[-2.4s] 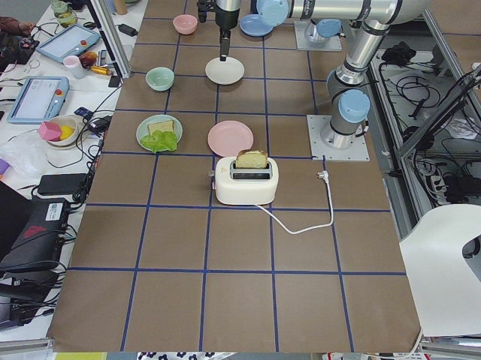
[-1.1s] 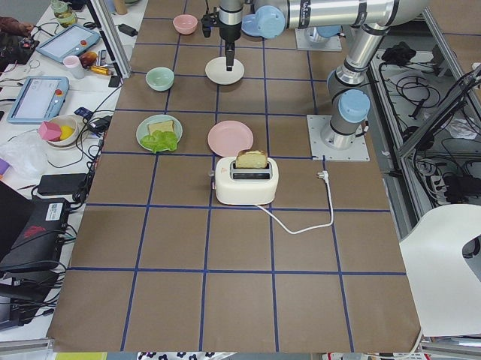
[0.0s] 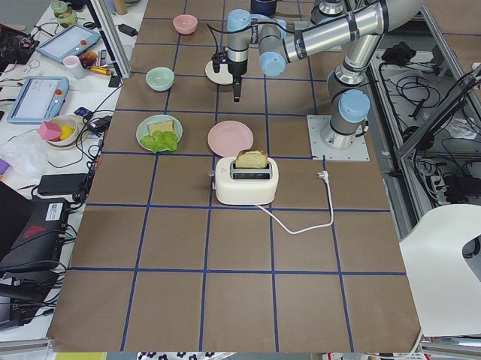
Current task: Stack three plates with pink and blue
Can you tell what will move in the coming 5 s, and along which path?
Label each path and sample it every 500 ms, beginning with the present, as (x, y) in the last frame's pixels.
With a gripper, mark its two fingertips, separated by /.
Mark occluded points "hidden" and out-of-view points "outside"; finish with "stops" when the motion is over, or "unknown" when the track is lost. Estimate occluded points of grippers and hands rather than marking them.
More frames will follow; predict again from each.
pink plate: (231, 139) (231, 139) (231, 139) (231, 139) (231, 139) (231, 139) (231, 139) (229, 140) (218, 115) (217, 94) (222, 76)
robot's left gripper: (237, 101)/(237, 87) (236, 110)/(235, 97) (235, 114)/(235, 103) (231, 122)/(232, 111) (233, 125)/(234, 116) (234, 126)/(235, 119) (234, 125)/(234, 123) (231, 125)/(232, 125) (223, 101)/(223, 101) (225, 76)/(226, 76) (235, 63)/(235, 63)

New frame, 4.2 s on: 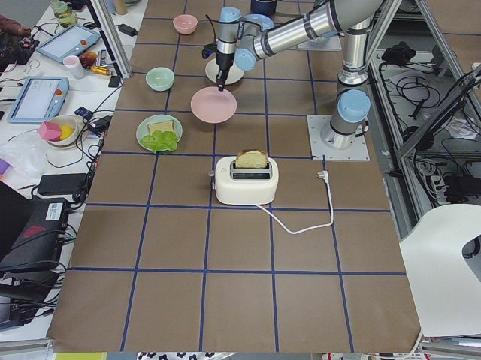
pink plate: (213, 104) (219, 86) (225, 68) (226, 63) (225, 63) (224, 65) (223, 67) stops
robot's left gripper: (222, 88)/(222, 88) (230, 70)/(230, 70) (237, 57)/(238, 56) (240, 53)/(240, 53) (239, 54)/(239, 54) (237, 60)/(238, 59) (237, 60)/(238, 60) (237, 61)/(238, 60) (234, 58)/(241, 55) (230, 47)/(242, 44) (220, 37)/(232, 33)

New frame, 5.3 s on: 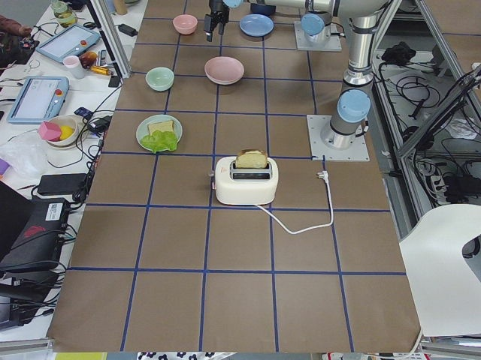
blue plate: (256, 25) (256, 25) (256, 25) (256, 25) (251, 28) (239, 33) (231, 41) (228, 54) (225, 66) stops
robot's left gripper: (211, 41)/(222, 35) (210, 51)/(218, 40) (214, 55)/(219, 39) (223, 58)/(228, 41) (226, 62)/(232, 47) (228, 61)/(234, 47) (231, 61)/(232, 46) stops
robot's right gripper: outside (250, 13)/(247, 5) (254, 19)/(251, 13) (254, 19)/(253, 18) (250, 18)/(250, 18) (241, 18)/(241, 18) (231, 35)/(231, 35) (229, 53)/(229, 52) (227, 54)/(227, 52) (220, 37)/(220, 29) outside

